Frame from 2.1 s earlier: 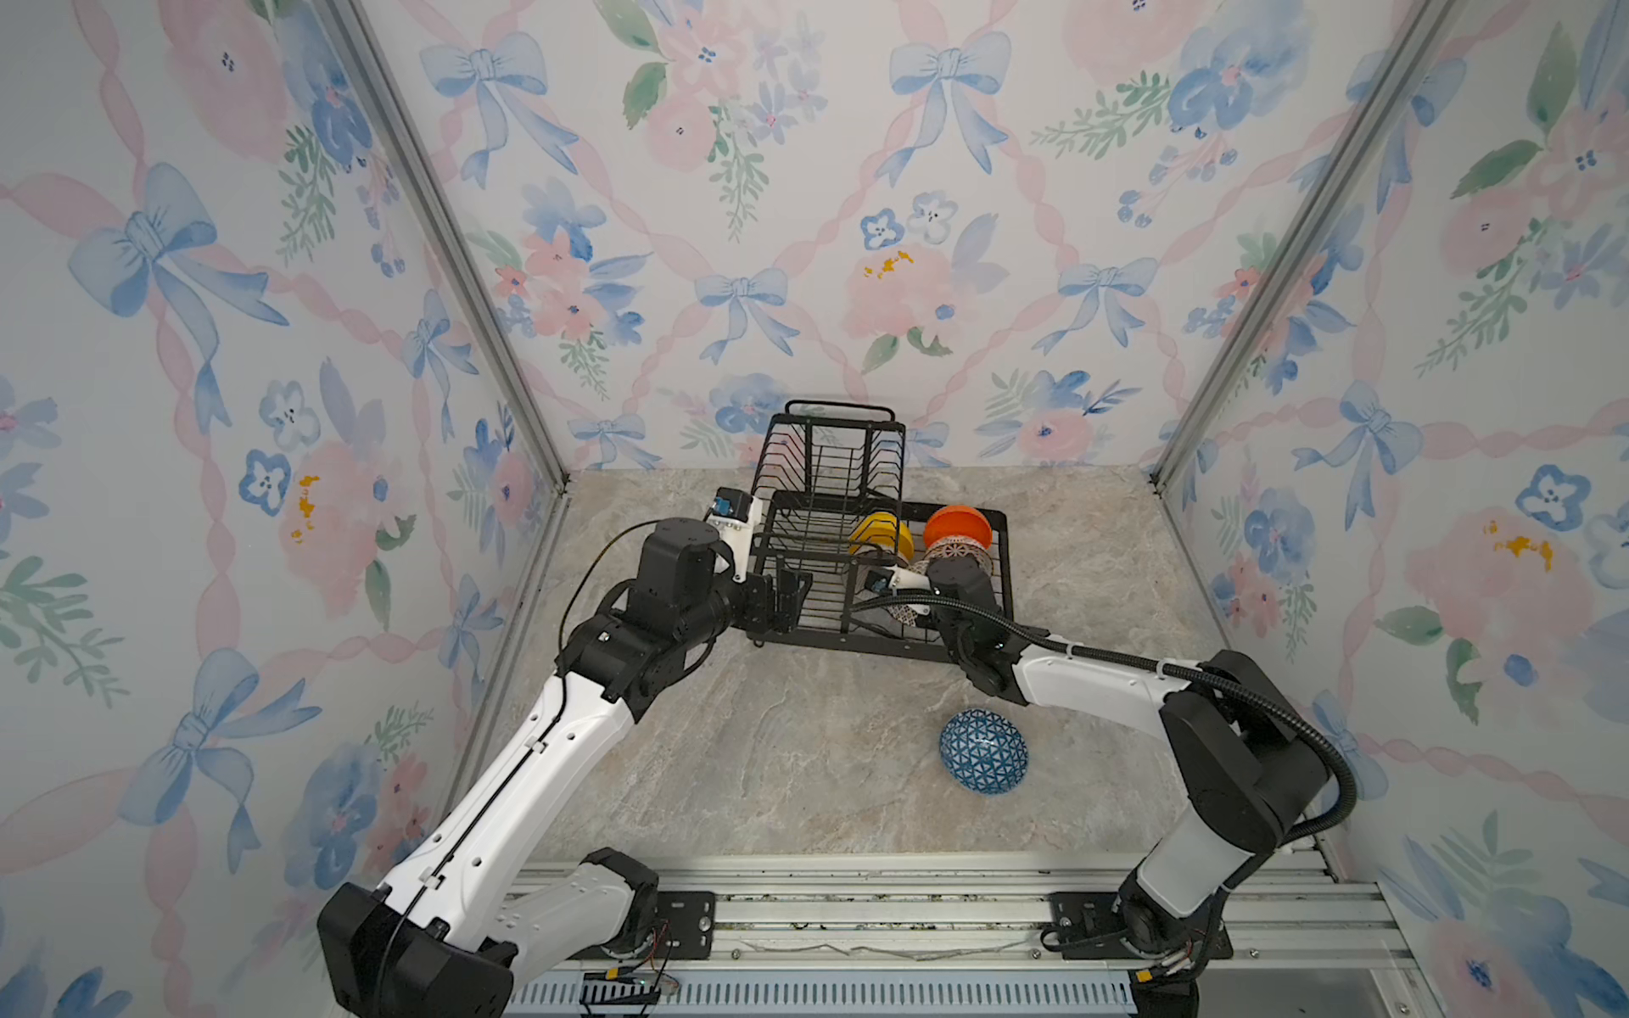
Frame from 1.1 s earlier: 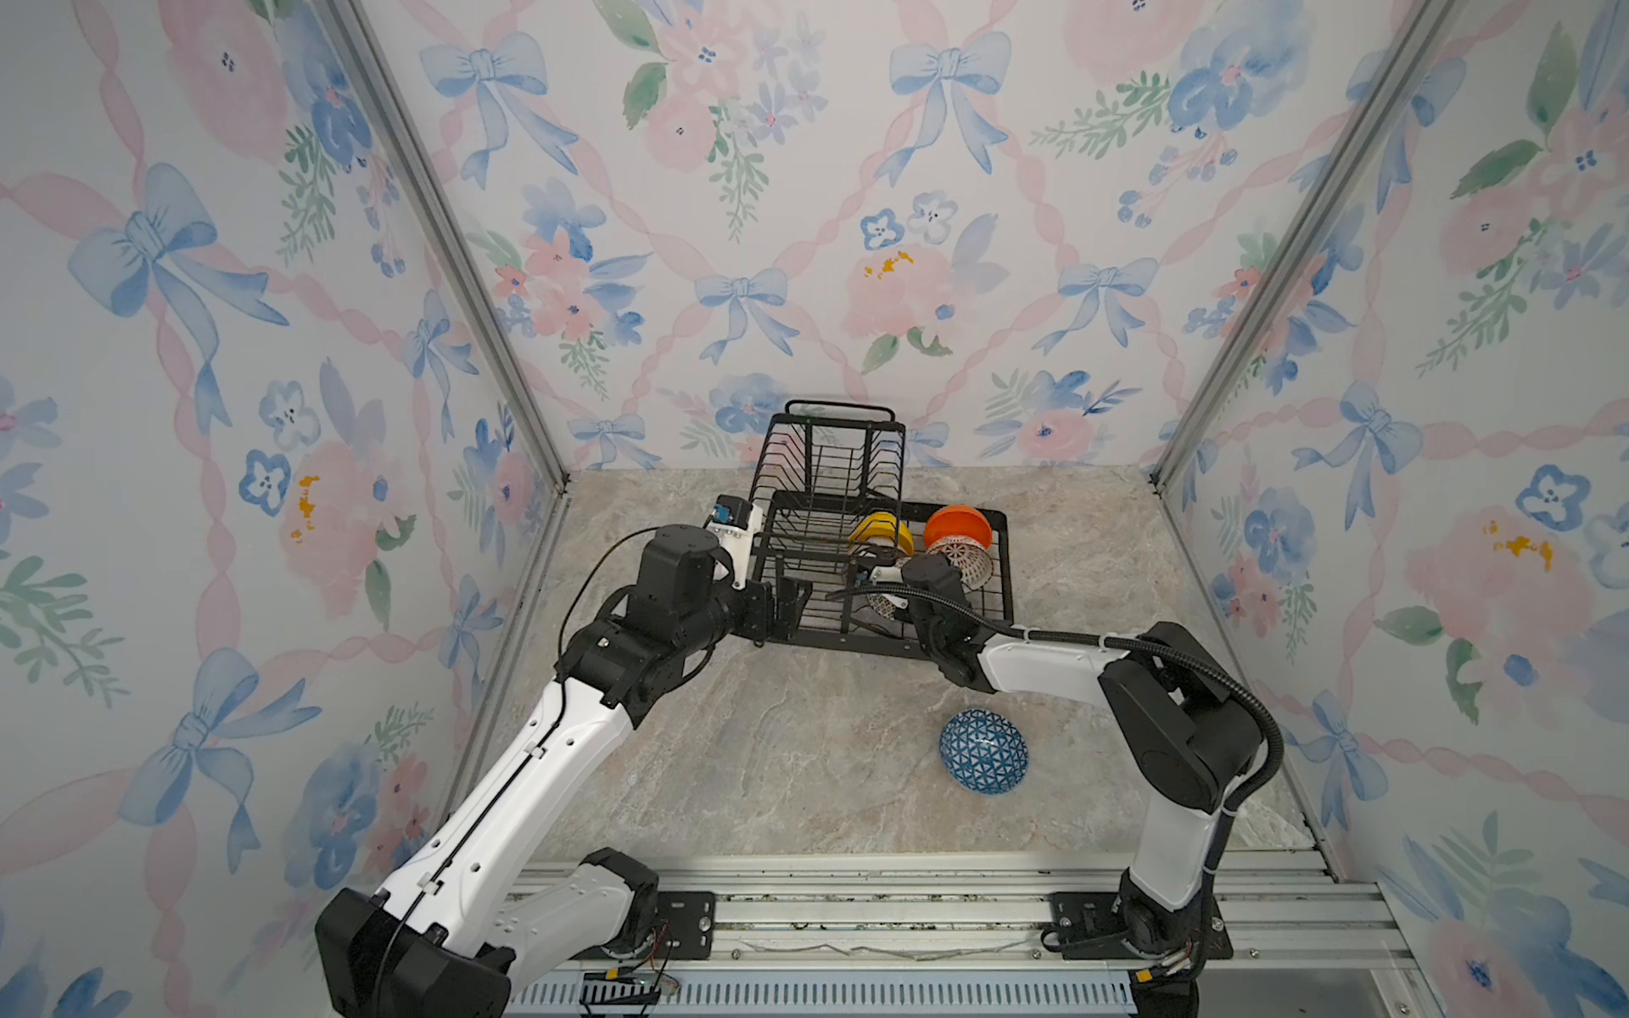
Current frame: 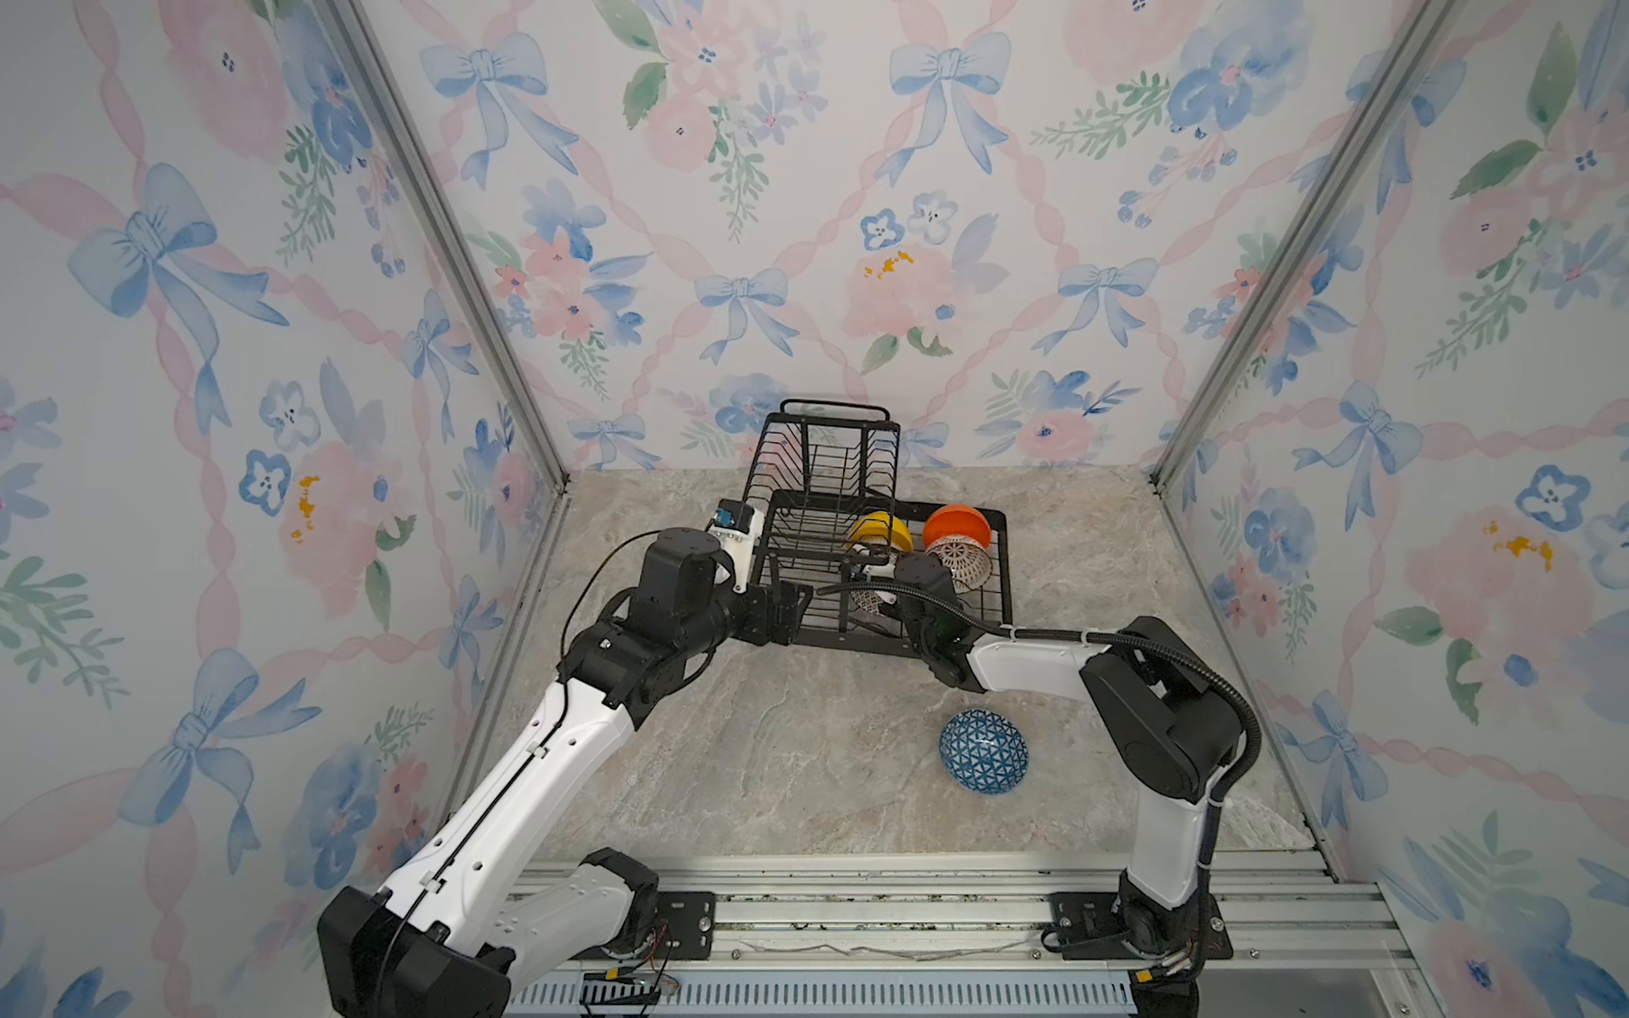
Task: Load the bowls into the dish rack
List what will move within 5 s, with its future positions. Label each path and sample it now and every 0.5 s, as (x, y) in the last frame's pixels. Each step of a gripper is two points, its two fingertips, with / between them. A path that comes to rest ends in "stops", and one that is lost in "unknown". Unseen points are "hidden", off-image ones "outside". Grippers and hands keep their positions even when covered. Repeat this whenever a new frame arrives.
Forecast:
robot's left gripper: (746, 578)/(810, 592) (747, 578)/(810, 592) (747, 578)/(810, 593) (747, 578)/(810, 593) (746, 578)/(810, 593) (746, 581)/(810, 594) (746, 581)/(810, 595) (748, 582)/(811, 595) (749, 584)/(812, 596) (750, 586)/(813, 599) (799, 626)/(860, 647)
robot's right gripper: (899, 558)/(902, 554) (895, 560)/(898, 555) (888, 566)/(891, 562) (886, 570)/(889, 566) (889, 578)/(893, 574) (882, 594)/(892, 581) (878, 601)/(905, 566) (888, 612)/(924, 566) (899, 614)/(936, 564) (928, 618)/(973, 567) (982, 593)/(1043, 560)

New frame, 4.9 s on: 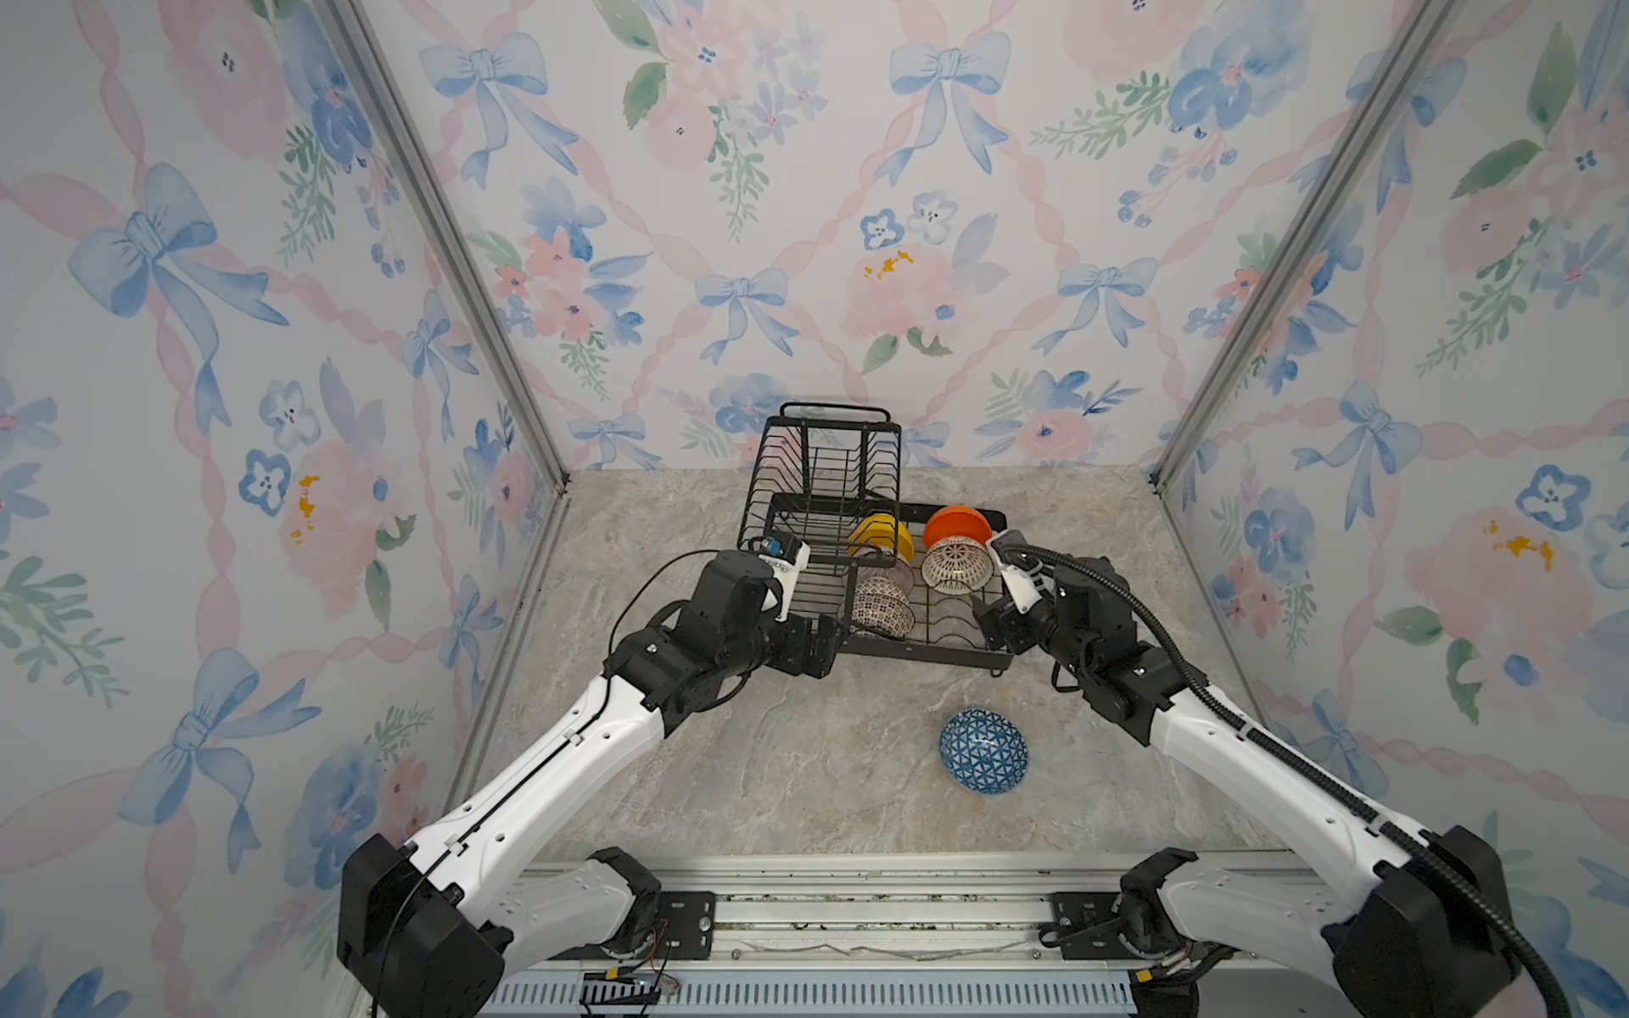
blue patterned bowl: (982, 751) (982, 751) (982, 751) (982, 751) (982, 751) (981, 751) (976, 751) (976, 701) (984, 577) (989, 546) (992, 545)
robot's left gripper: (784, 613)/(846, 632) (849, 674)/(908, 700) (890, 709)/(945, 738) (921, 721)/(974, 751) (943, 732)/(977, 750) (956, 742)/(964, 746) (953, 744)/(956, 745) (953, 683)/(955, 685) (951, 542)/(954, 543) (956, 513)/(959, 514) (958, 514)/(961, 516)
robot's right gripper: (974, 597)/(1034, 561) (991, 590)/(1052, 563) (993, 593)/(1054, 570) (994, 595)/(1054, 571) (995, 594)/(1056, 571) (995, 594)/(1055, 571) (994, 595)/(1054, 572) (1020, 565)/(1087, 544) (1062, 540)/(1136, 520) (1019, 531)/(1081, 528) (1010, 532)/(1051, 534)

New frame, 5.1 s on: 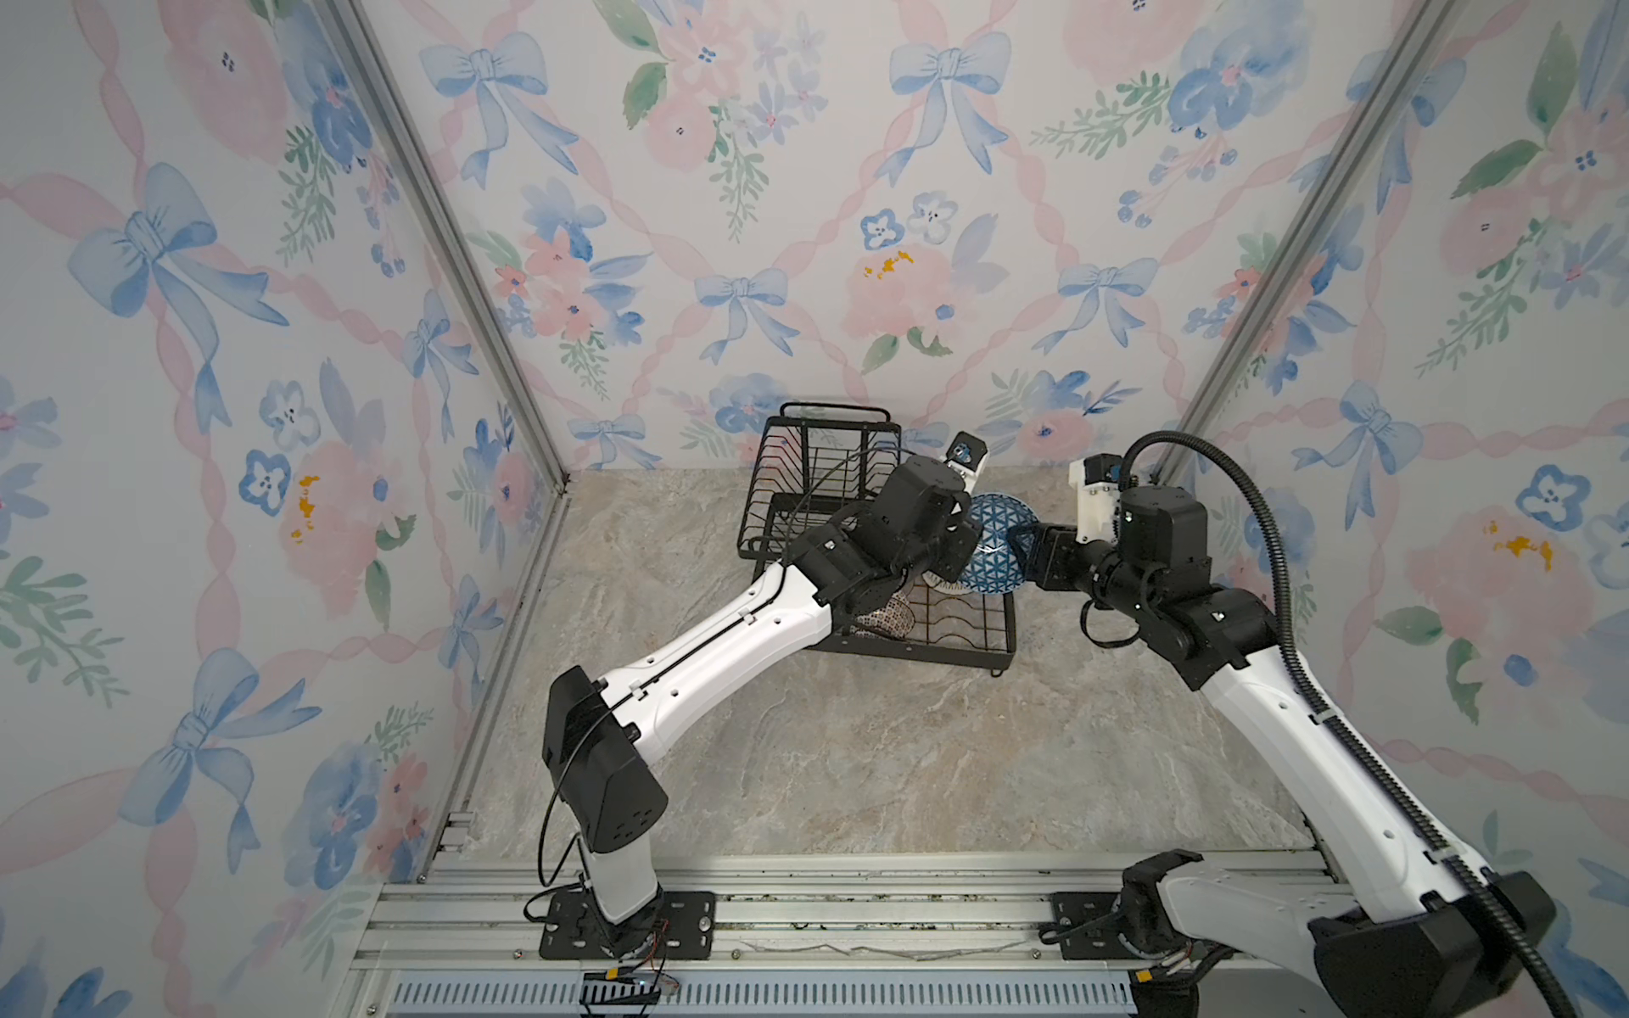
blue patterned bowl: (993, 545) (998, 545) (1003, 549) (1000, 560) (976, 582) (959, 590) (955, 601) (951, 612) (949, 620) stops
robot's left gripper: (959, 515)/(962, 516) (964, 516)/(967, 517) (938, 513)/(984, 540) (836, 530)/(904, 563) (781, 600)/(845, 620) stops
robot's right gripper: (1009, 533)/(1046, 535) (1011, 531)/(1024, 531) (1025, 537)/(1032, 537) (1029, 545)/(1036, 543) (1003, 560)/(1008, 556) (983, 566)/(987, 562) (973, 574)/(978, 570) (967, 588)/(971, 584) (969, 600)/(973, 595) (963, 606)/(975, 592) (952, 609)/(993, 565)

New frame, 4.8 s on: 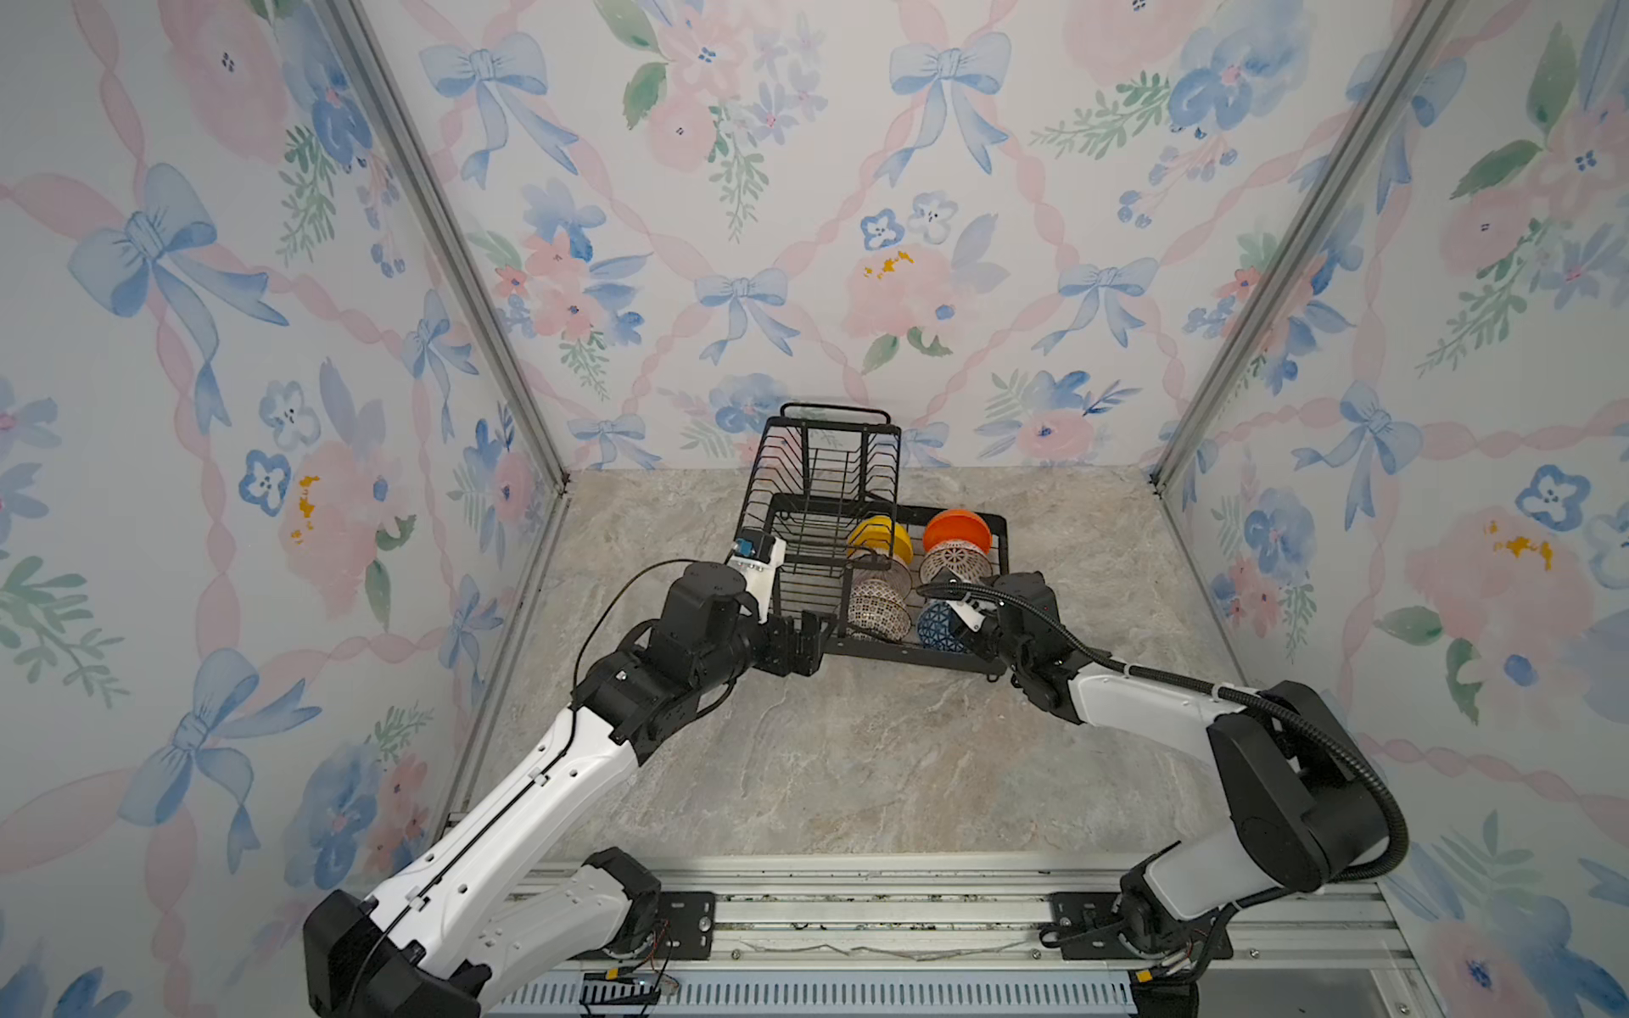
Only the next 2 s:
robot's left gripper: (770, 605)/(834, 620) (746, 588)/(813, 600) (618, 617)/(685, 601) (593, 645)/(656, 623) (623, 626)/(685, 618)
robot's right gripper: (956, 611)/(983, 580) (980, 580)/(1037, 542) (1092, 592)/(1165, 600) (1075, 621)/(1141, 632) (1056, 613)/(1120, 620)

